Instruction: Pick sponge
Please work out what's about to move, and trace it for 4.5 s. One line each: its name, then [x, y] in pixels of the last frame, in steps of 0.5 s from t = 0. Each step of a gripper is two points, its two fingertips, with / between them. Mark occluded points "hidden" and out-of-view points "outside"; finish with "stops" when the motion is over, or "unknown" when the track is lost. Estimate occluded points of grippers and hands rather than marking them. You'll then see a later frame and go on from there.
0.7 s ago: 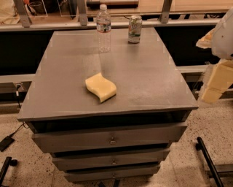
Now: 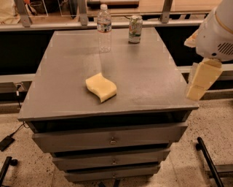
yellow sponge: [101, 87] [101, 87] [101, 87] [101, 87] [101, 87] [101, 87] [101, 87] [99, 85] [96, 84] [89, 80]
robot gripper with yellow fingers: [190, 101]/[185, 44] [163, 96]/[162, 46] [137, 91]/[138, 49] [124, 95]/[127, 54] [117, 100]/[120, 60] [114, 104]/[117, 66] [110, 102]/[114, 72] [109, 95]/[111, 78] [106, 92]/[108, 79] [100, 88]/[101, 75]

